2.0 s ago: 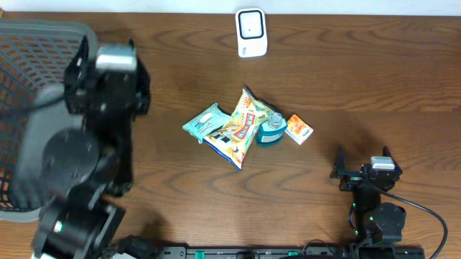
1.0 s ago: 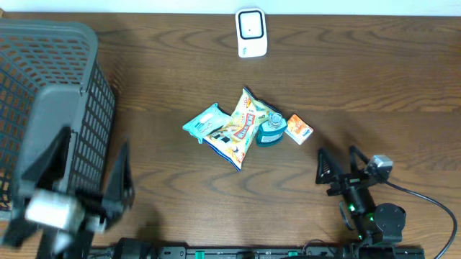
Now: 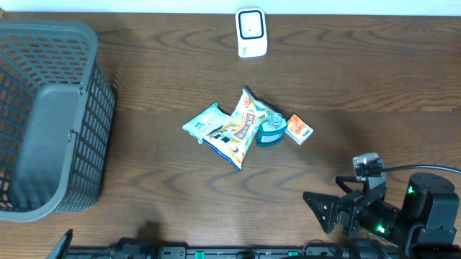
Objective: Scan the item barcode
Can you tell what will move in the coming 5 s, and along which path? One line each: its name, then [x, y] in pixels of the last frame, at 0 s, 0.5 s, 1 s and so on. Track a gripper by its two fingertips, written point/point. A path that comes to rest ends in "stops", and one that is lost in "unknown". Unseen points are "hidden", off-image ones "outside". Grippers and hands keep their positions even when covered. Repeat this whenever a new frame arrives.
teal mouthwash bottle: [272, 129] [272, 129] [272, 129] [272, 129] [272, 129] [272, 129] [272, 129] [271, 129] [278, 128] [279, 120] [276, 108]
robot's left gripper: [72, 233]/[128, 257] outside [56, 252]/outside [62, 241]/outside [71, 228]/[129, 253] [75, 222]/[132, 247] stops
robot's right gripper: [305, 193]/[335, 180] [302, 189]/[330, 165] [304, 172]/[334, 144] [290, 124]/[317, 99] [282, 116]/[303, 83] [274, 130]/[284, 98] [266, 138]/[274, 112] [265, 131]/[269, 119] [272, 123]/[280, 116] [269, 101]/[277, 95] [268, 99]/[278, 93]

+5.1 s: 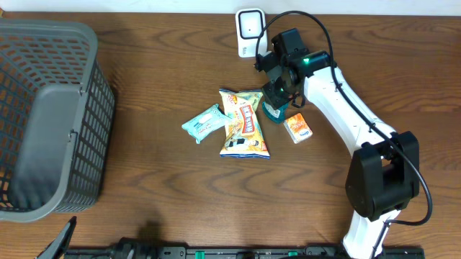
teal mouthwash bottle: [275, 106] [274, 106] [274, 106] [274, 106] [274, 106] [274, 106] [274, 107] [271, 120] [253, 117] [243, 124] [243, 126]
robot's left gripper: [76, 221]/[132, 246] [76, 221]/[132, 246] [76, 221]/[133, 245] [71, 198]/[129, 209] [69, 194]/[127, 204] [69, 194]/[127, 204] [69, 194]/[127, 204] [69, 194]/[127, 204] [70, 193]/[127, 203] [85, 166]/[136, 175] [122, 134]/[159, 143]
robot's right gripper: [267, 100]/[279, 92] [262, 101]/[287, 86] [268, 95]/[301, 74] [263, 94]/[296, 80] [257, 99]/[288, 88] [264, 99]/[283, 93] [270, 98]/[279, 95] [269, 108]/[277, 105] [263, 106]/[267, 103] [253, 110]/[254, 107] [253, 110]/[254, 107]

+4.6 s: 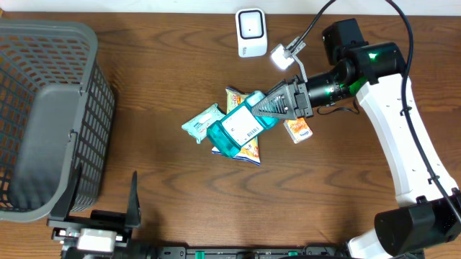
teal mouthwash bottle: [241, 125] [243, 126] [248, 125] [259, 117] [282, 98] hidden [282, 24] [264, 23] [249, 22] [342, 46] hidden
robot's left gripper: [84, 165]/[134, 173] [127, 132]/[163, 141] [148, 136]/[178, 145] [155, 148]/[182, 157] stops
robot's right gripper: [253, 110]/[254, 107] [253, 111]/[254, 108] [254, 112]/[255, 109] [256, 113]/[259, 110] [281, 82]/[290, 78] [279, 57]/[289, 52] [265, 17]/[274, 12] [242, 14]/[247, 9] [234, 24]/[236, 18] [320, 25]/[327, 19] [418, 65]/[429, 64]

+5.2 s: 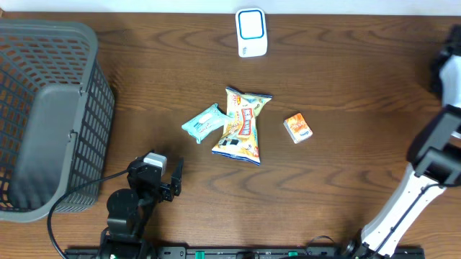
small orange and white packet: [297, 128] [297, 128] [297, 128] [297, 128] [297, 128] [297, 128] hidden hidden hidden [310, 140] [310, 140]
robot's right gripper: [457, 94]/outside [456, 105]/outside [432, 67]/outside [387, 50]/[424, 75] [298, 84]/[332, 98] [271, 121]/[294, 113] [281, 132]/[293, 126] [295, 129]/[295, 129] [304, 118]/[304, 118] [322, 142]/[322, 142] [319, 159]/[319, 159]

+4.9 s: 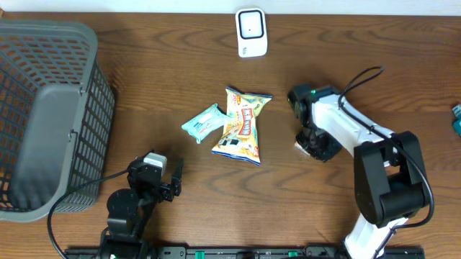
small orange and white packet: [310, 140] hidden hidden [300, 120] [300, 120] [300, 120] [298, 124] [295, 153] [291, 170] [279, 181] [271, 192]
robot's right gripper: [322, 157]/[322, 157] [302, 139]/[302, 139] [276, 135]/[276, 135] [295, 102]/[326, 116] [302, 112]/[318, 117] [306, 116]/[316, 119] [307, 116]/[308, 116] [305, 158]/[305, 158] [300, 170]/[300, 170] [288, 178]/[288, 178] [277, 192]/[277, 192]

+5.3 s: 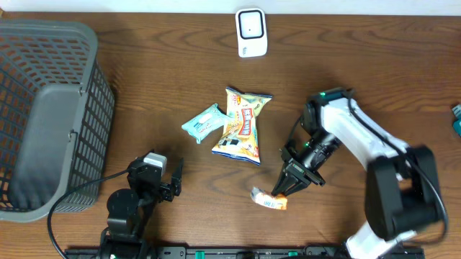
small orange and white packet: [269, 199] [295, 171] [303, 125] [293, 67] [268, 24] [277, 23] [287, 21] [364, 62] [442, 133] [448, 152] hidden
robot's right gripper: [276, 196]/[276, 197] [308, 193]/[308, 193] [334, 126]/[334, 126] [299, 54]/[299, 54] [272, 26]/[272, 26] [259, 8]/[259, 8] [262, 28]/[263, 28] [416, 55]/[416, 55] outside [428, 82]/[453, 110] [310, 92]/[318, 96]

